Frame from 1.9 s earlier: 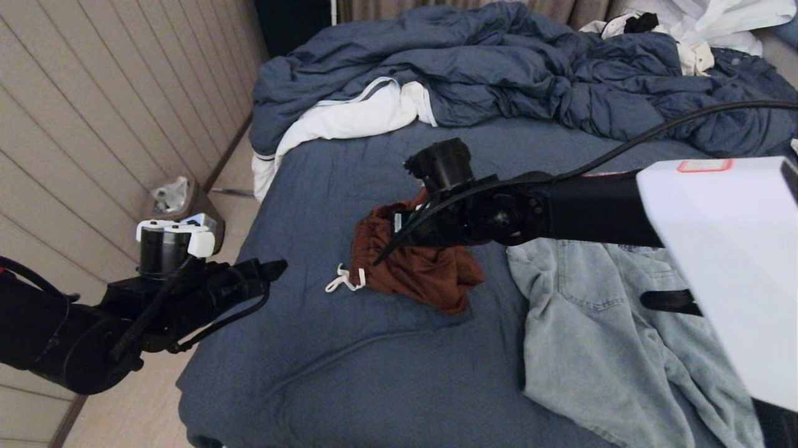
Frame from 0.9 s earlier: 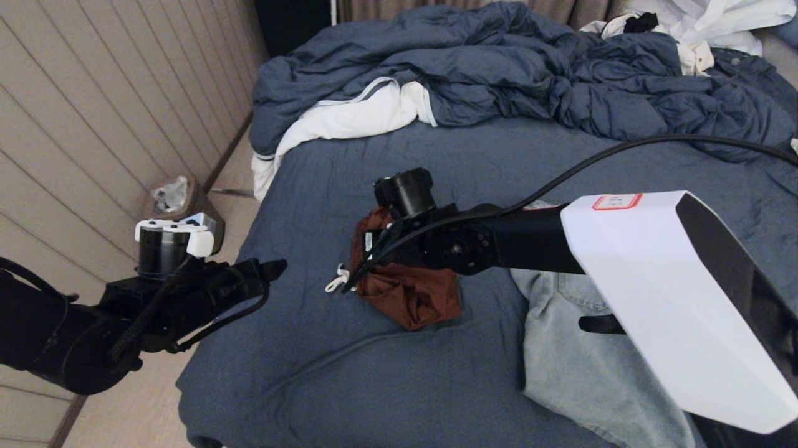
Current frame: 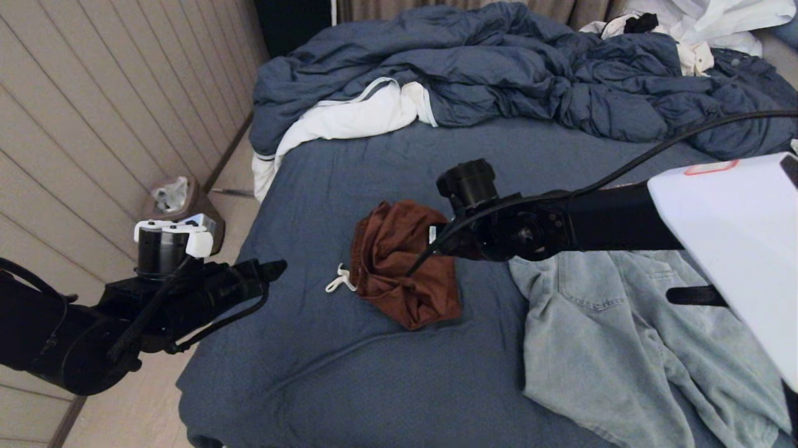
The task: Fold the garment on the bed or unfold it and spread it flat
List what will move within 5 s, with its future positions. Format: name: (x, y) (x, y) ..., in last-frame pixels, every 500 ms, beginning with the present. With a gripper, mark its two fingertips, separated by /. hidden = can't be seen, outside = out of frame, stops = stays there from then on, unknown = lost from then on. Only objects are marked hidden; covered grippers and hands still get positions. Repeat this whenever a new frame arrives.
robot's right gripper: (452, 238)/(453, 238) (440, 256)/(441, 256) (390, 278)/(392, 278) (364, 275)/(365, 275) (411, 245)/(413, 245) (427, 237)/(429, 237) (410, 224)/(411, 224) (382, 203)/(384, 203) (364, 198)/(366, 198) (392, 214)/(394, 214) (399, 255)/(401, 255)

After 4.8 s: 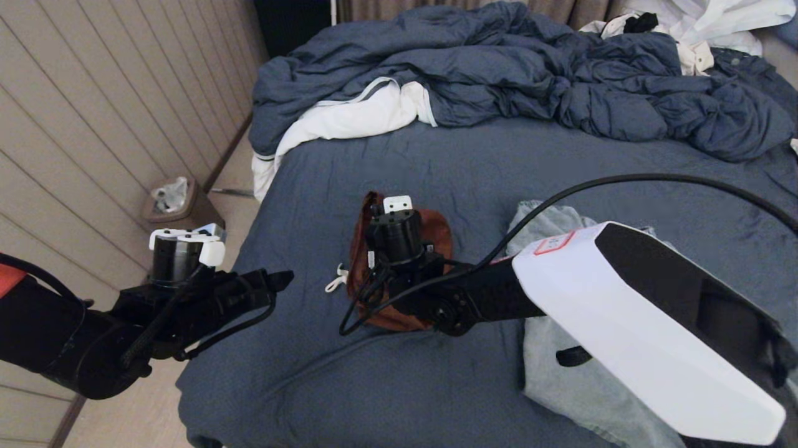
robot's right gripper: (401, 239)/(403, 239) (391, 277)/(393, 276) (346, 311)/(348, 311) (385, 276)/(386, 276) (412, 270)/(413, 270) (407, 286)/(409, 286) (373, 314)/(375, 313) (365, 290)/(367, 290) (389, 248)/(391, 248) (378, 230)/(380, 230) (383, 252)/(384, 252)

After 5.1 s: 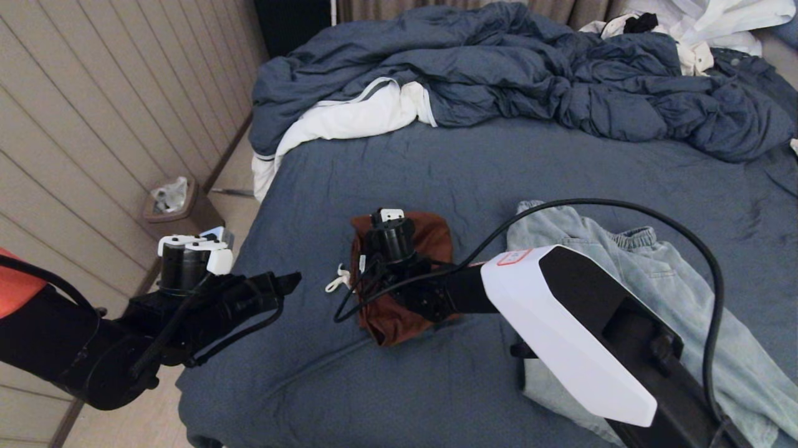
robot's left gripper: (252, 290)/(304, 273) (254, 291)/(305, 274) (253, 290)/(305, 273) (252, 289)/(304, 272) (252, 288)/(304, 271) (235, 274)/(290, 256) (126, 251)/(198, 226) outside outside outside outside
robot's right gripper: (383, 252)/(384, 252) (389, 222)/(390, 222) (399, 265)/(401, 264) (375, 301)/(376, 301) (359, 294)/(361, 294) (484, 187)/(486, 187) (696, 170)/(700, 170) outside outside outside outside

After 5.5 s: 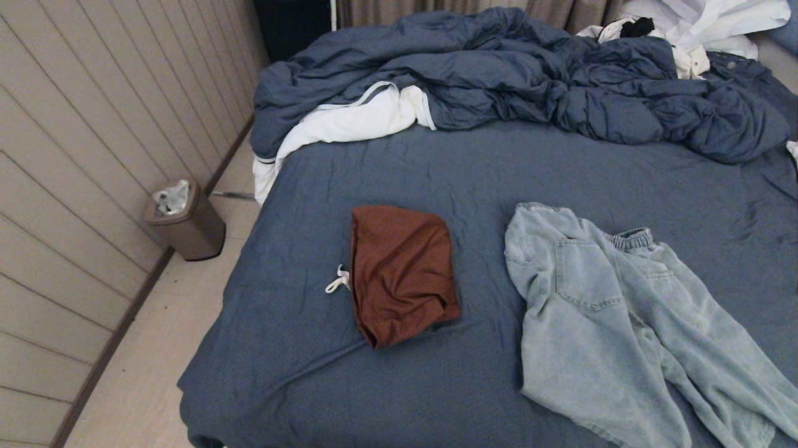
robot's right gripper: outside outside outside outside outside outside outside outside outside (672, 265)/(674, 265) (594, 215)/(596, 216)

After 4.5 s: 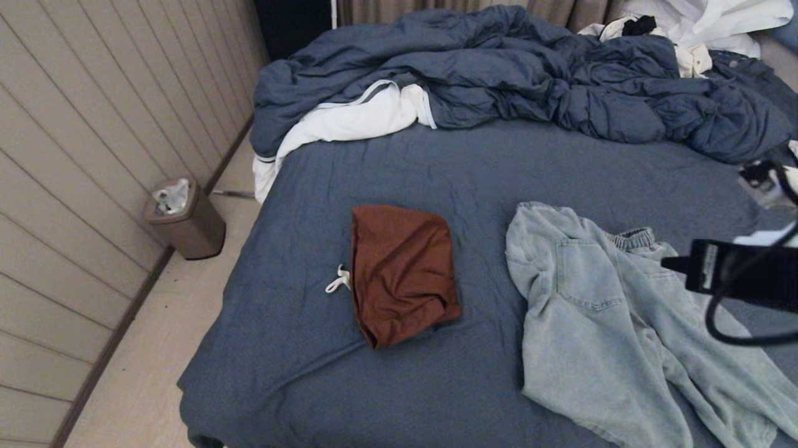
robot's right gripper: (666, 260)/(668, 260) (590, 214)/(592, 214) (558, 210)/(559, 210) (550, 202)/(554, 203) (525, 209)/(557, 213) (513, 216)/(554, 222) (510, 225)/(554, 229) (524, 230)/(543, 231) (534, 228)/(535, 228) (513, 212)/(515, 212) (492, 202)/(494, 202)

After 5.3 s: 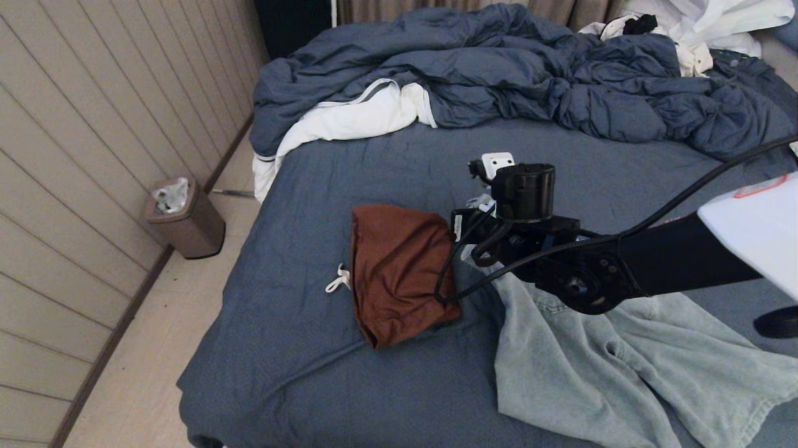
light blue jeans: (618, 343) (618, 340) (624, 341) (630, 343) stops
robot's right gripper: (473, 206)/(475, 206) (510, 191)/(512, 191) (562, 196)/(564, 196) (608, 203)/(610, 203) (622, 218)/(624, 218) (614, 216)/(644, 218) (612, 189)/(660, 193) (554, 242)/(606, 244) (559, 286)/(585, 287) (585, 333)/(587, 333) (565, 328)/(593, 334)

